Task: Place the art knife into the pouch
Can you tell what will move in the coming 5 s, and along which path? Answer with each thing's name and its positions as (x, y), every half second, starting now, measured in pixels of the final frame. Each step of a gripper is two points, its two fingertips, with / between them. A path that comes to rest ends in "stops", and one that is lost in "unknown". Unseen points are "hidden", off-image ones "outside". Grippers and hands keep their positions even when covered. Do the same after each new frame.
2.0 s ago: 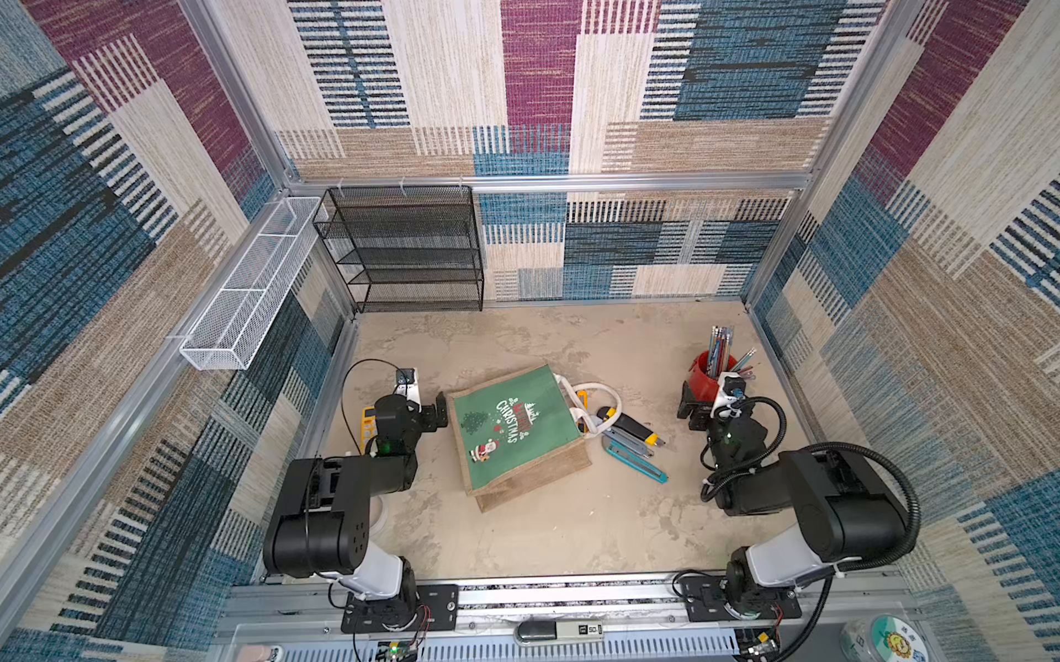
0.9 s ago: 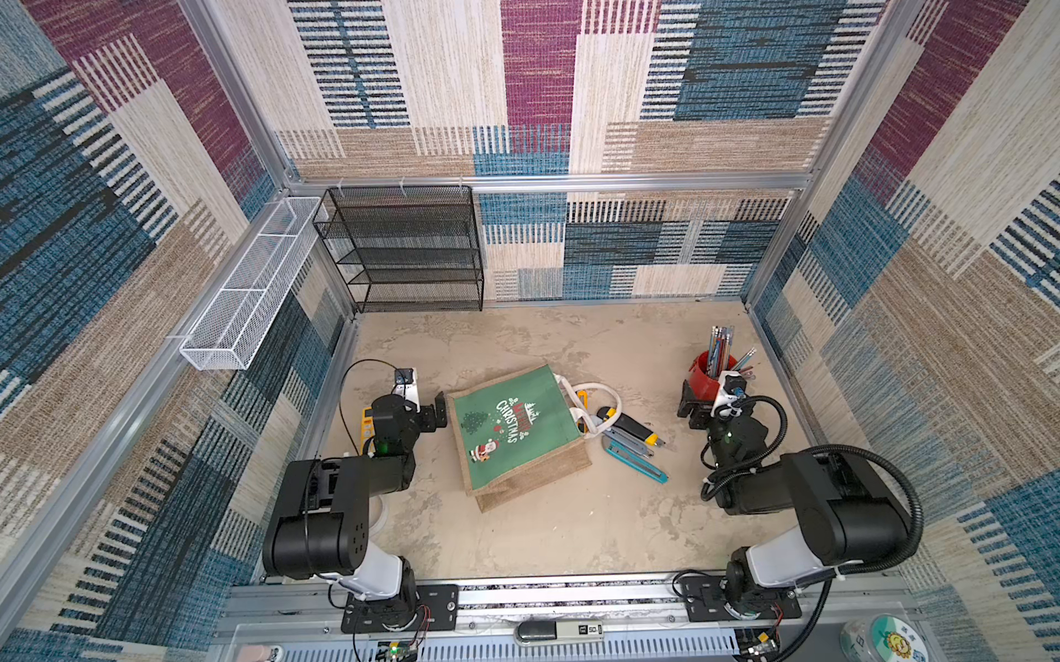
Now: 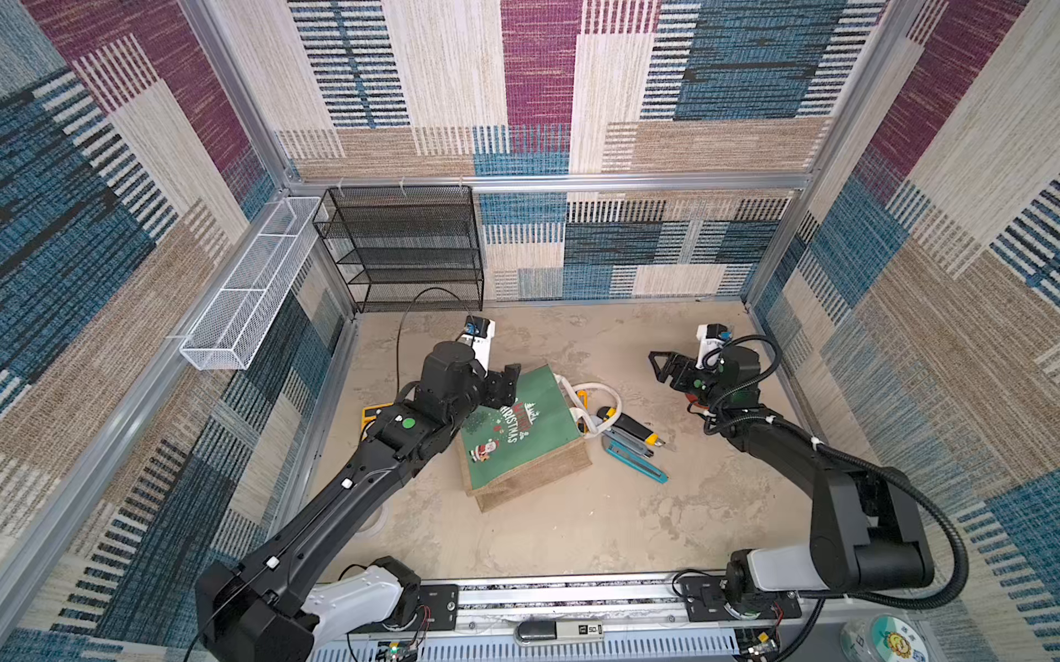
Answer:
green and burlap Christmas pouch: (520, 434) (520, 434) (520, 434) (522, 432) (526, 426) (525, 412) (517, 402) (520, 404) (519, 403) (514, 400) (511, 400)
robot's left gripper: (478, 358)/(517, 366) (499, 384)/(537, 397) (498, 384)/(537, 397) (497, 385)/(537, 398) (492, 388)/(534, 401) (490, 383)/(532, 397) (496, 384)/(536, 402) (510, 391)/(545, 408) (496, 383)/(530, 397) (485, 384)/(514, 395) (481, 380)/(506, 389)
robot's right gripper: (650, 354)/(676, 363) (621, 373)/(634, 377) (612, 393)/(622, 395) (615, 399)/(617, 400) (610, 366)/(611, 367) (596, 320)/(598, 320) (578, 303)/(580, 303) (574, 303)/(575, 303) (576, 304)/(578, 304) stops

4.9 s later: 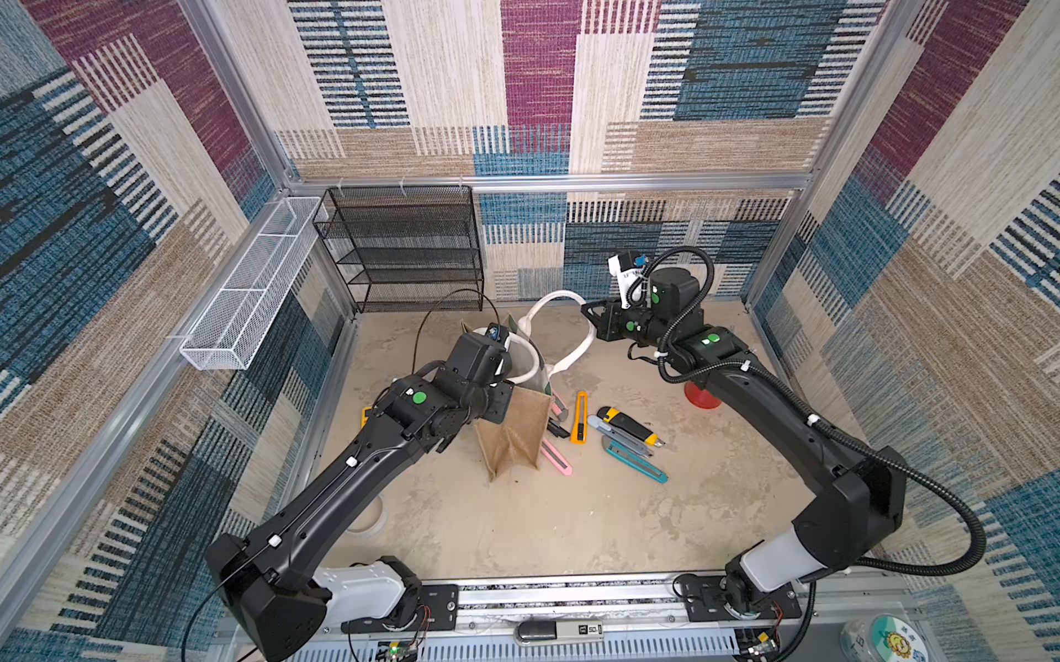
green and burlap Christmas pouch: (512, 399) (508, 404) (507, 405) (507, 405) (504, 405) (491, 405) (490, 406) (483, 409) stops
robot's left gripper: (482, 381)/(507, 390) (480, 379)/(507, 388) (489, 360)/(521, 371) (503, 365)/(533, 374) (509, 357)/(513, 358) (444, 365)/(449, 364) (463, 350)/(466, 350) (450, 348)/(454, 348) (441, 350)/(451, 348) (406, 366)/(449, 358) (404, 379)/(449, 373)
robot's right gripper: (582, 309)/(584, 308) (587, 313)/(588, 313) (587, 314)/(588, 314) (588, 315)/(590, 315) (594, 318)/(596, 318) (598, 332)/(600, 332) (603, 336)/(604, 336) (582, 342)/(608, 340) (565, 352)/(586, 348) (565, 348)/(587, 344) (584, 365)/(606, 361)

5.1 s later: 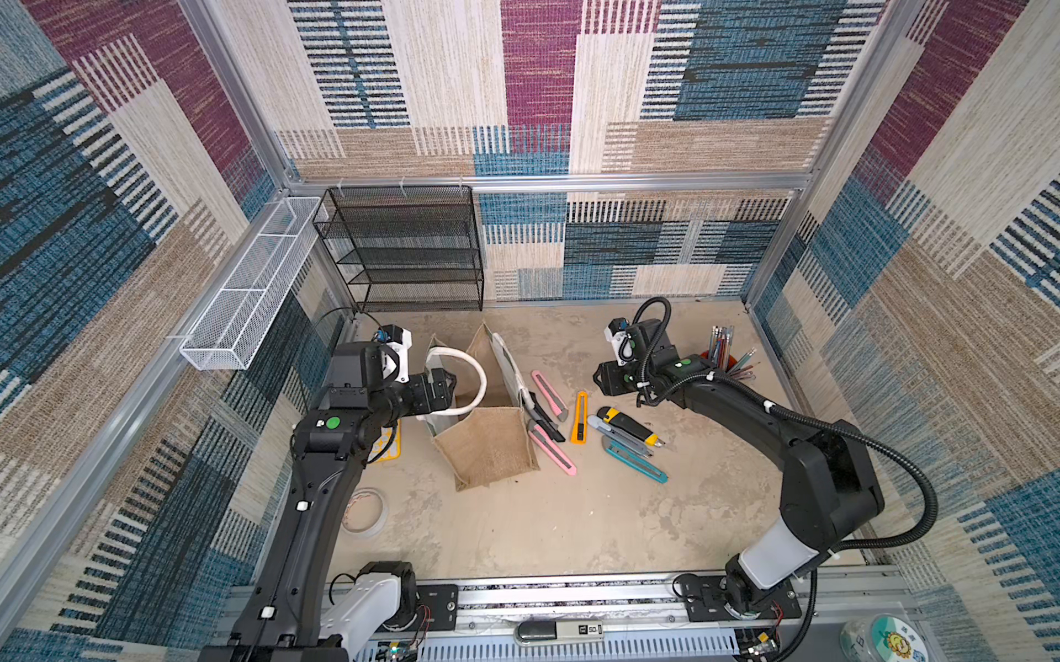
orange art knife: (580, 417) (580, 417) (580, 417) (580, 417) (578, 417) (578, 415) (578, 414) (584, 410) (578, 376) (560, 341) (531, 337)
robot's right gripper: (594, 378)/(613, 374) (588, 407)/(601, 406) (578, 418)/(591, 418) (573, 425)/(588, 425) (572, 422)/(587, 420) (576, 419)/(587, 418) (576, 417)/(586, 415) (582, 416)/(592, 414) (576, 379)/(586, 378) (558, 339)/(569, 337) (521, 324)/(530, 320)

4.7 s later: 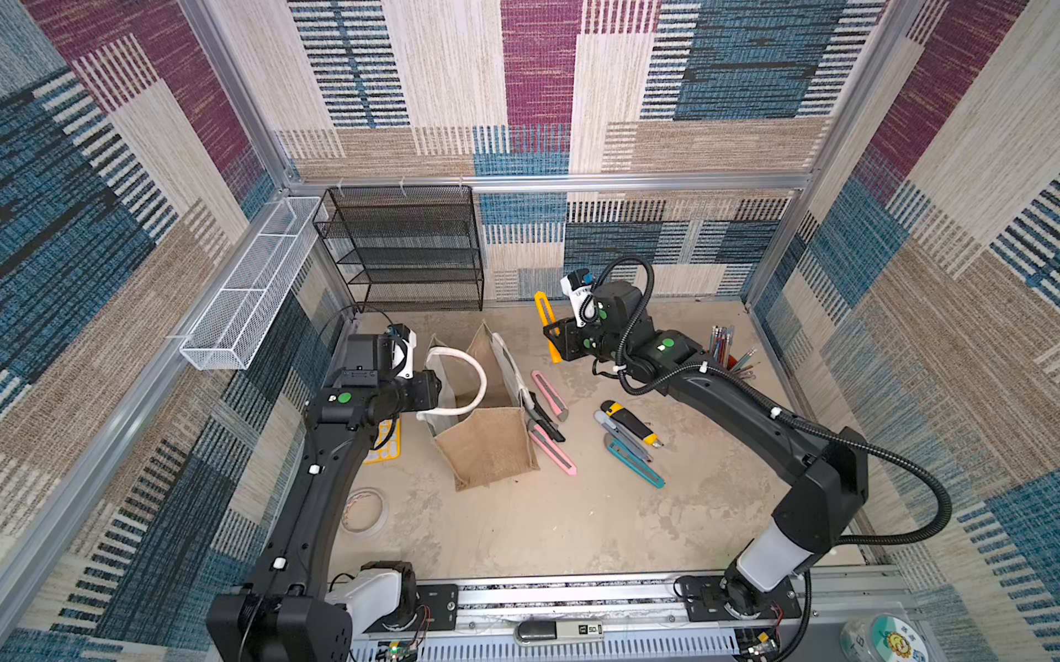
orange art knife: (548, 328) (515, 345) (482, 362) hidden hidden hidden hidden hidden hidden hidden hidden
robot's right gripper: (544, 331)/(554, 328) (496, 338)/(505, 333) (475, 364)/(490, 356) (481, 355)/(516, 336) (570, 342)/(611, 334) (583, 415)/(606, 411) (549, 444)/(565, 439) (542, 451)/(557, 445) (539, 441)/(552, 435) (542, 434)/(552, 429) (552, 432)/(558, 430)

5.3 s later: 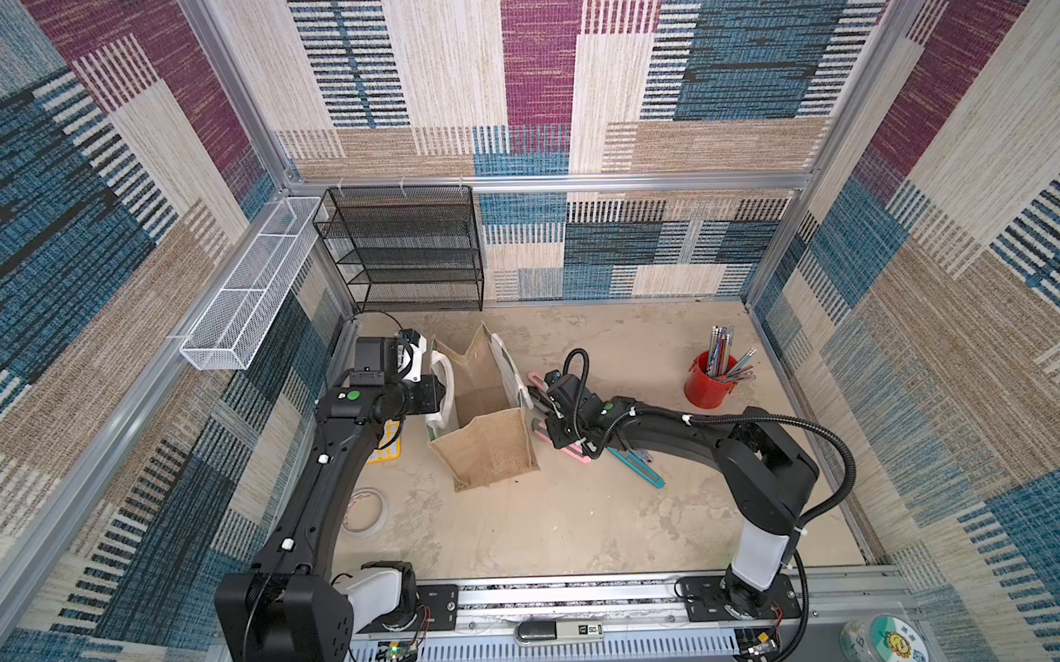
pink art knife: (561, 444) (561, 444) (560, 446) (560, 447) (564, 445) (566, 432) (563, 400) (554, 361) (532, 345) (500, 359) (482, 382)
robot's right gripper: (551, 428)/(561, 424) (543, 442)/(557, 434) (541, 435)/(554, 428) (546, 434)/(557, 428) (547, 431)/(559, 426) (549, 415)/(562, 410) (546, 380)/(559, 376) (540, 340)/(554, 335) (506, 317)/(519, 311) (461, 338)/(473, 330) (449, 360)/(477, 343)

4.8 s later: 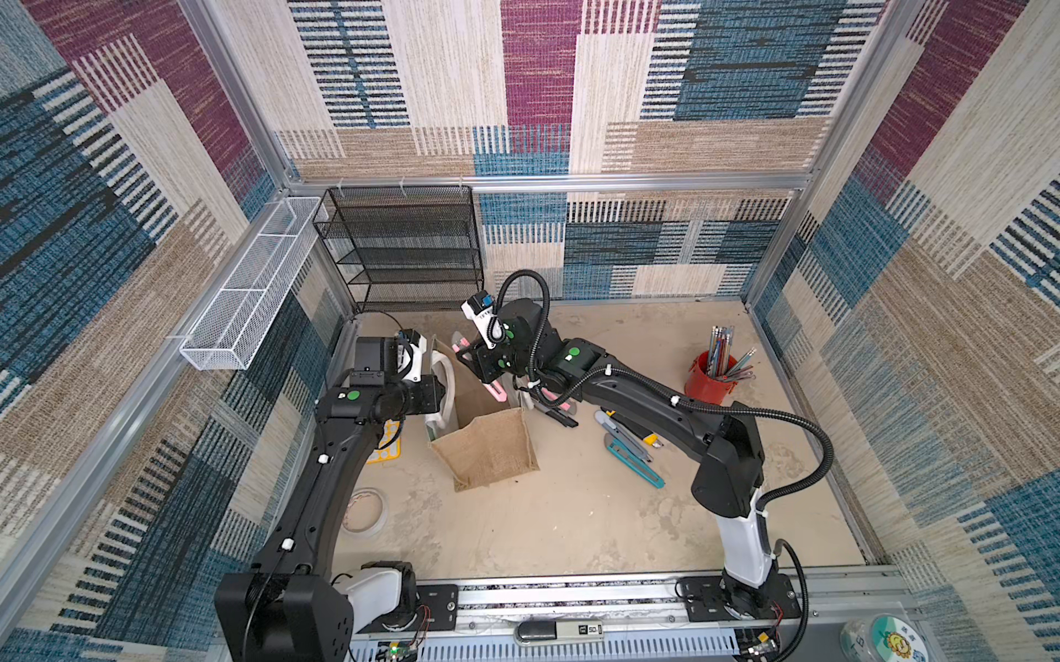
pink art knife: (480, 367) (483, 404) (485, 425) stops
robot's right gripper: (458, 355)/(470, 348) (449, 353)/(485, 331) (484, 336)/(523, 315) (562, 336)/(601, 329) (589, 384)/(619, 382) (596, 404)/(616, 404) (606, 431)/(625, 432) (602, 431)/(621, 433) (604, 422)/(623, 423) stops

